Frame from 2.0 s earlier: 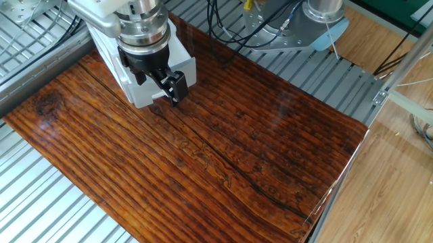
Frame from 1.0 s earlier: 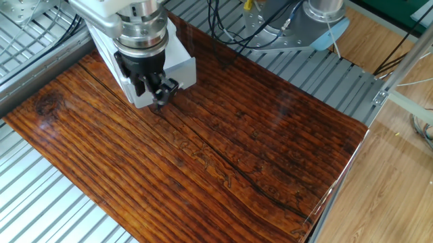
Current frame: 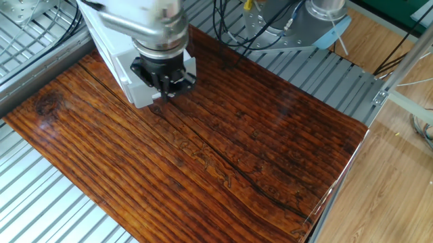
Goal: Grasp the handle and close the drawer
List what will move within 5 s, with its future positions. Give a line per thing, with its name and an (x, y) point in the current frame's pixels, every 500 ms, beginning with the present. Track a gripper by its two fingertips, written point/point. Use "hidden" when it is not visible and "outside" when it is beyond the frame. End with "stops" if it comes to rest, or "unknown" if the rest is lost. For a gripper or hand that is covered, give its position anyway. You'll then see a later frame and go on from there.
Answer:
gripper: (170, 97)/(164, 95) (172, 90)/(160, 90) (183, 89)/(171, 89) (185, 87)/(170, 88) (181, 86)/(164, 87) (181, 84)/(164, 87) (182, 84)/(166, 87) (179, 84)/(162, 87) stops

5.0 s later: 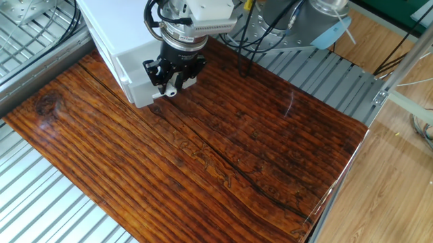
white drawer with white knob: (154, 69) (154, 69) (154, 68) (152, 66) (151, 63) (148, 61) (144, 57) (141, 54) (140, 50) (139, 46) (137, 44)
gripper: (178, 86)/(162, 89) (176, 86)/(162, 89) (175, 86)/(162, 88) (175, 84)/(161, 86) (173, 81)/(159, 84) (168, 77)/(154, 80) (164, 74)/(150, 77) (164, 72)/(150, 76) (163, 68)/(149, 71) (162, 64)/(148, 68) (160, 62)/(146, 65)

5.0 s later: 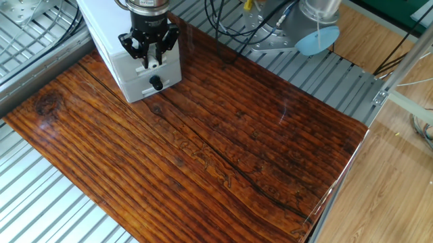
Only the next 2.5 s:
gripper: (160, 61)/(146, 65) (159, 59)/(141, 63) (162, 57)/(140, 64) (163, 57)/(140, 64) (156, 54)/(134, 60) (149, 63)/(137, 65)

